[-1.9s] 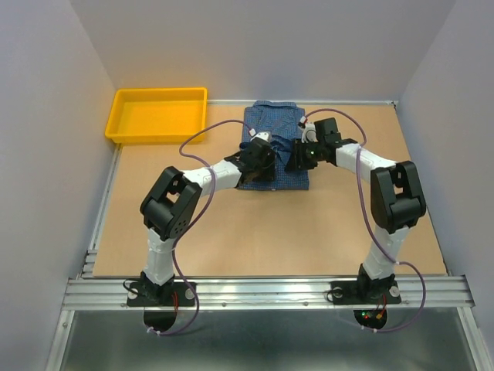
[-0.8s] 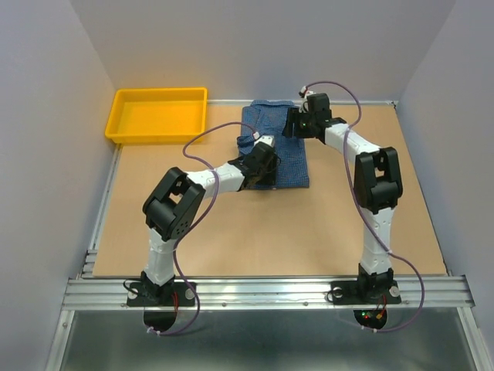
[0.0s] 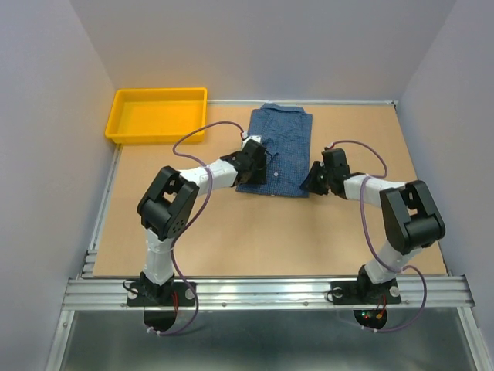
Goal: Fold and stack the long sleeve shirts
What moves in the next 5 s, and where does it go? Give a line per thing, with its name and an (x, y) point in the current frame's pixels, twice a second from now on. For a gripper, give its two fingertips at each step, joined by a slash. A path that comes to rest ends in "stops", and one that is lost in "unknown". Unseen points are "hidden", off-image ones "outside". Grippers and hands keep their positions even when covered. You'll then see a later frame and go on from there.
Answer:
blue checked shirt: (277, 152) (286, 182) stops
robot's left gripper: (248, 179)/(262, 180) (231, 194)/(247, 193) (234, 199)/(247, 194) (233, 202)/(244, 197) (234, 202)/(245, 196) (233, 202)/(244, 197) (231, 203)/(244, 197) (250, 185)/(267, 184) (260, 194)/(277, 197) (263, 195)/(280, 198) (263, 198)/(280, 201)
robot's right gripper: (302, 188)/(305, 189) (292, 217)/(303, 219) (259, 178)/(269, 170) (257, 187)/(264, 176) (266, 182)/(267, 180) (279, 165)/(279, 165) (280, 154)/(293, 150) (307, 162)/(307, 162) (290, 170)/(290, 170) (287, 174)/(287, 174) (295, 177)/(295, 177)

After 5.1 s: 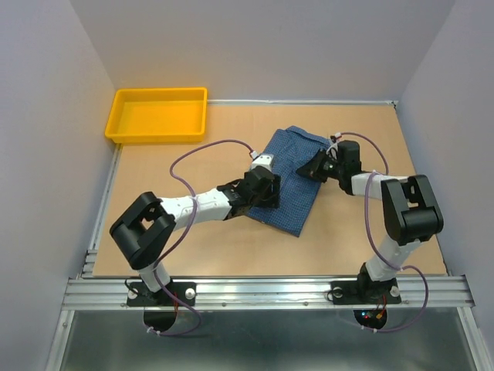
robot's left gripper: (262, 195)/(279, 198) (252, 180)/(267, 180) (252, 194)/(266, 192) (257, 176)/(272, 174) (263, 174)/(277, 172) (255, 167)/(269, 165) (251, 189)/(263, 187) (247, 185)/(259, 181) (243, 186)/(256, 183) (239, 196)/(252, 191) (245, 187)/(258, 185)
robot's right gripper: (295, 171)/(297, 171) (263, 150)/(266, 151) (278, 163)/(281, 165) (298, 146)/(301, 148) (312, 182)/(314, 186) (291, 180)/(294, 181) (282, 225)/(284, 227) (286, 209)/(287, 211) (270, 176)/(273, 178) (274, 180)/(276, 182) (264, 144)/(266, 146)

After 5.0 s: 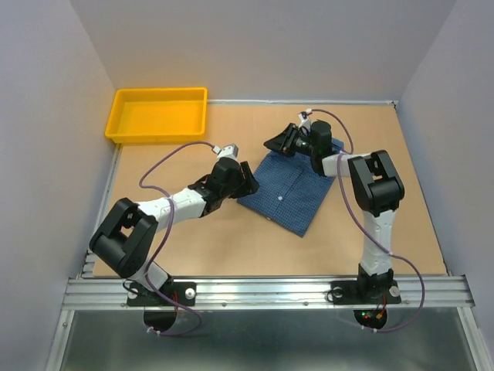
blue checked shirt: (294, 181) (299, 182) (300, 182) (301, 181) (301, 182) (299, 183) (299, 185) (297, 187) (294, 189) (285, 194) (271, 201)
robot's left gripper: (245, 187)/(258, 185) (244, 199)/(257, 196) (235, 186)/(252, 180) (226, 201)/(245, 191) (224, 206)/(243, 195) (238, 211)/(254, 198) (247, 207)/(258, 195) (251, 212)/(263, 198) (253, 212)/(261, 205) (243, 205)/(245, 204) (227, 210)/(230, 209)
robot's right gripper: (264, 144)/(266, 146) (278, 153)/(281, 156) (285, 153)/(297, 152) (284, 230)/(297, 221) (299, 228)/(299, 228) (275, 223)/(275, 223) (274, 228)/(274, 228) (272, 226)/(272, 226) (266, 227)/(266, 227) (258, 225)/(268, 220) (267, 182)/(269, 182)

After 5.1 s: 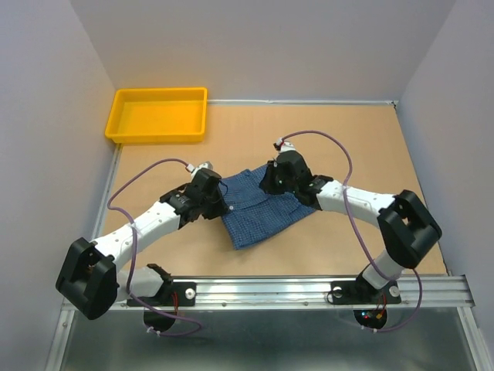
blue checked shirt: (268, 203) (258, 202) (250, 201) (256, 202) (264, 202) (265, 202) (262, 203) (262, 203) (264, 204) (266, 206) (268, 207)
robot's left gripper: (226, 211)/(228, 210) (225, 201)/(228, 200) (235, 193)/(238, 192) (240, 191)/(243, 190) (242, 188)/(245, 188) (242, 183)/(245, 183) (248, 187)/(251, 187) (252, 189)/(255, 190) (260, 191)/(263, 192) (267, 195)/(270, 195) (277, 202)/(279, 203)
robot's right gripper: (261, 183)/(263, 183) (241, 202)/(242, 202) (223, 205)/(226, 205) (227, 201)/(233, 202) (247, 191)/(253, 194) (248, 210)/(251, 211) (235, 210)/(239, 212) (265, 193)/(271, 195) (275, 218)/(277, 219) (271, 220)/(272, 221) (271, 220)/(272, 221)

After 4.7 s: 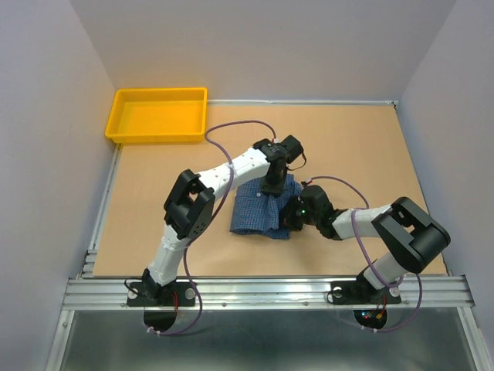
blue checked shirt: (266, 206) (269, 207) (271, 207) (274, 206) (275, 205) (277, 204) (279, 203) (279, 202) (279, 202) (279, 201) (279, 195)
robot's left gripper: (271, 198)/(274, 198) (278, 201)/(281, 201) (278, 200)/(280, 201) (278, 200)/(281, 201) (281, 202)/(284, 202) (284, 201)/(295, 206) (285, 182)/(307, 188) (240, 196)/(259, 196) (241, 199)/(259, 198) (240, 202)/(259, 201) (240, 208)/(257, 207)
robot's right gripper: (271, 220)/(272, 221) (271, 220)/(272, 221) (285, 210)/(292, 214) (300, 189)/(305, 193) (295, 190)/(298, 192) (294, 189)/(296, 191) (305, 176)/(309, 179) (300, 178)/(310, 185) (296, 193)/(303, 198) (297, 194)/(297, 194) (296, 185)/(296, 185)

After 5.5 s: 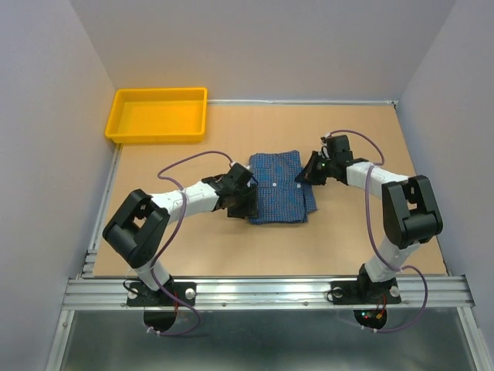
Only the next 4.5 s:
blue checked shirt: (279, 189) (279, 185) (279, 185) (279, 185) (281, 190) (284, 197) (287, 205) stops
robot's left gripper: (245, 216)/(258, 216) (249, 219)/(260, 218) (253, 174)/(276, 175) (265, 145)/(283, 154) (243, 168)/(260, 173) (249, 206)/(268, 206) (243, 189)/(262, 191) (250, 190)/(265, 192) (259, 191)/(260, 191) (254, 197)/(254, 197)
robot's right gripper: (296, 180)/(296, 180) (294, 173)/(295, 174) (306, 164)/(314, 168) (306, 183)/(313, 187) (303, 187)/(304, 188) (298, 150)/(307, 153) (299, 155)/(305, 156) (281, 170)/(283, 170) (281, 183)/(281, 183) (281, 182)/(281, 182)

